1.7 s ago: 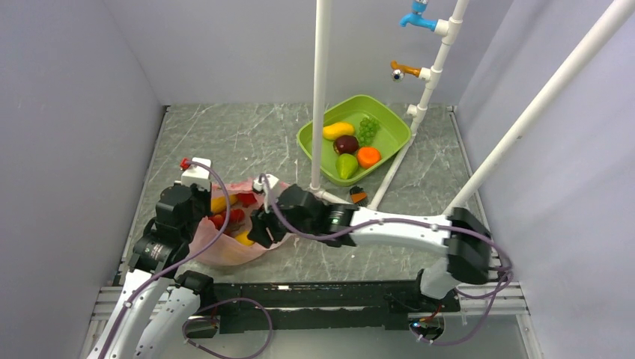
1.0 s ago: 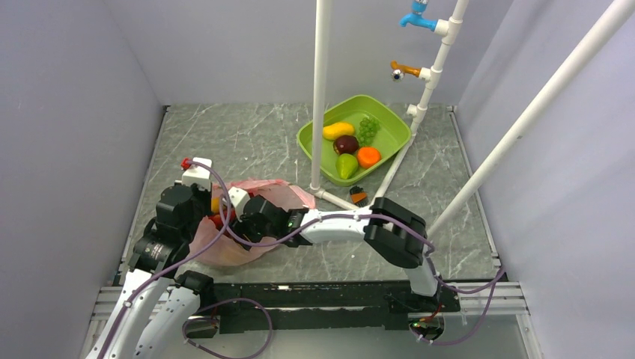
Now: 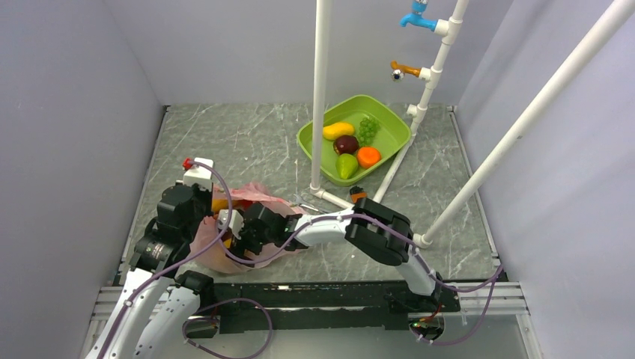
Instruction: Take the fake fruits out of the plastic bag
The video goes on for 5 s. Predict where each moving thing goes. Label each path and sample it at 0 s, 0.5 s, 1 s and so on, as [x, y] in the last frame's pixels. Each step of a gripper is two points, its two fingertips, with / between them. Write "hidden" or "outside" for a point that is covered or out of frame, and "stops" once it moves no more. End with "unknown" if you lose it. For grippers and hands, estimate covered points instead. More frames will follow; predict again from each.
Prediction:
pink plastic bag: [244, 227] [251, 216] [253, 214] [252, 213] [250, 212] [246, 211] [252, 211] [254, 210] stops
yellow fake mango: [232, 241] [243, 227] [247, 223] [250, 222] [248, 220] hidden [246, 215] [257, 209] [302, 189] [356, 162] [352, 153]
robot's right gripper: [234, 263]/[240, 236] [249, 236]/[262, 216] [254, 217]/[271, 202] [234, 214]/[252, 205] [238, 225]/[263, 219] [243, 225]/[258, 222] [238, 212]/[255, 208] [241, 192]/[257, 187] [289, 181]/[305, 174] [364, 137]/[382, 139] [346, 144]/[361, 147]

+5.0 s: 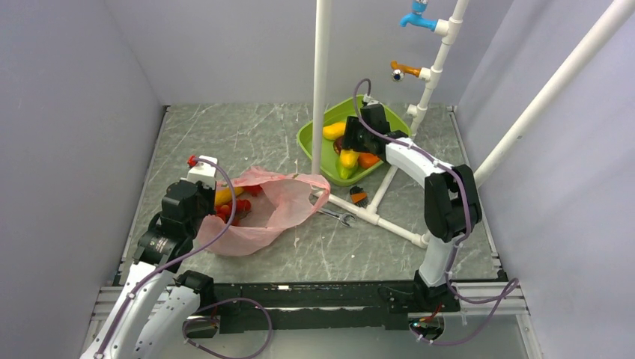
pink plastic bag: [258, 210] [258, 210] [258, 210] [258, 210] [258, 210] [258, 210] [259, 213] [261, 219] [261, 226] stops
yellow fake mango: [349, 153] [338, 159] [326, 147] stops
orange-yellow oblong fake fruit: [227, 194] [227, 194] [227, 194] [227, 194] [227, 194] [228, 194] [230, 195] [231, 198] [232, 203] stops
robot's left gripper: [208, 187]/[208, 187] [209, 187]/[209, 187] [208, 187]/[208, 187] [208, 187]/[208, 187] [207, 187]/[207, 187] [209, 187]/[209, 187] [227, 191]/[227, 191] [222, 192]/[222, 192] [229, 195]/[229, 195] stops
robot's right gripper: [343, 144]/[358, 146] [330, 142]/[349, 144] [334, 160]/[356, 161] [336, 190]/[358, 190] [316, 223]/[335, 210] [258, 222]/[275, 204] [245, 221]/[262, 208] [238, 257]/[256, 238] [247, 230]/[267, 214] [229, 218]/[250, 203] [236, 220]/[241, 215]

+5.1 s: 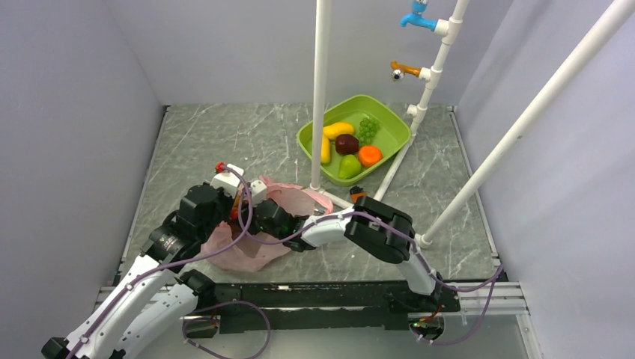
bunch of red fake berries: [239, 217] [249, 231] [252, 228] [252, 227] [251, 228] [270, 214] [302, 188] [335, 162] [364, 138] [381, 125] [374, 137]
robot's right gripper: [236, 220]/[242, 216] [243, 207]/[250, 202] [255, 203]/[255, 203] [253, 207]/[268, 197] [249, 213]/[261, 206] [252, 208]/[253, 207] [262, 184]/[263, 183] [330, 153]/[331, 153] [390, 125]/[391, 125] [395, 96]/[396, 97] [373, 100]/[391, 105]

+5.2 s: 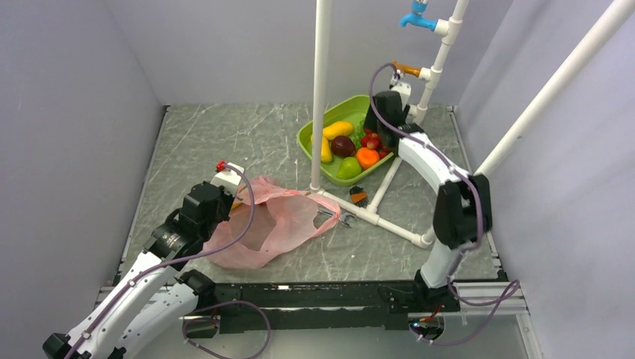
pink plastic bag: [268, 222] [268, 222] [267, 222] [264, 222] [262, 221] [260, 221] [260, 212] [260, 202] stops
red fake apple: [259, 196] [259, 196] [259, 197] [258, 197] [258, 198] hidden [266, 184] [263, 176] hidden [263, 182] [263, 187]
orange-yellow oblong fake fruit: [234, 203] [234, 203] [234, 204] [233, 204] [232, 205] [232, 205] [235, 199] [237, 192] stops
robot's right gripper: [371, 121]/[389, 126] [352, 172]/[370, 173] [337, 185]/[355, 178] [276, 236]/[287, 223] [252, 219]/[261, 210] [246, 212]/[256, 201] [255, 202]/[271, 185] [247, 193]/[265, 175] [254, 186]/[267, 175] [259, 194]/[274, 181] [259, 201]/[274, 189]

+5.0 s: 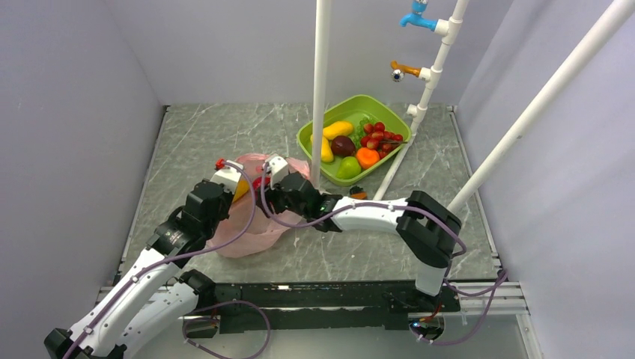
pink plastic bag: [260, 204] [261, 204] [263, 204] [265, 204] [265, 204] [265, 204] [266, 205] [269, 207] [271, 217] stops
red fake apple: [263, 186] [268, 191] [301, 179] [359, 150] [341, 150] [333, 162] stops
orange-yellow oblong fake fruit: [239, 189] [239, 189] [241, 188] [241, 188] [243, 187] [243, 187] [243, 187] [245, 187] [238, 198] [233, 205] hidden
robot's left gripper: [222, 191]/[222, 191] [221, 195]/[221, 195] [228, 193]/[228, 193] [228, 193]/[228, 193] [229, 195]/[229, 195] [228, 194]/[228, 194] [227, 194]/[227, 194] [235, 196]/[235, 196] [251, 228]/[251, 228] [250, 229]/[250, 229] [251, 217]/[251, 217]
robot's right gripper: [258, 201]/[273, 189] [264, 205]/[279, 194] [294, 191]/[311, 182] [353, 156]/[373, 158] [333, 163]/[350, 165] [329, 160]/[353, 162] [339, 198]/[363, 197] [311, 261]/[325, 244] [272, 239]/[286, 223] [271, 242]/[285, 230] [247, 226]/[268, 213]

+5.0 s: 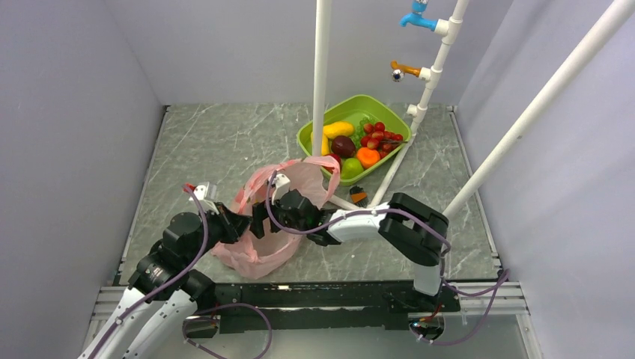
pink plastic bag: [272, 217] [267, 216] [258, 215] [260, 211] [259, 207] [261, 215] [266, 222] [264, 221] stops
robot's left gripper: [251, 217]/[251, 217] [256, 222]/[256, 222] [258, 223]/[258, 223] [238, 218]/[238, 218] [225, 195]/[225, 195] [234, 208]/[234, 208] [242, 227]/[242, 227] [238, 228]/[238, 228] [236, 225]/[236, 225] [236, 223]/[243, 221] [211, 197]/[239, 192]
robot's right gripper: [247, 225]/[268, 212] [236, 209]/[259, 204] [231, 204]/[242, 203] [251, 200]/[252, 200] [257, 191]/[257, 191] [255, 205]/[255, 205] [249, 246]/[257, 238] [243, 237]/[261, 220] [238, 219]/[251, 198] [231, 223]/[243, 203] [253, 220]/[266, 202]

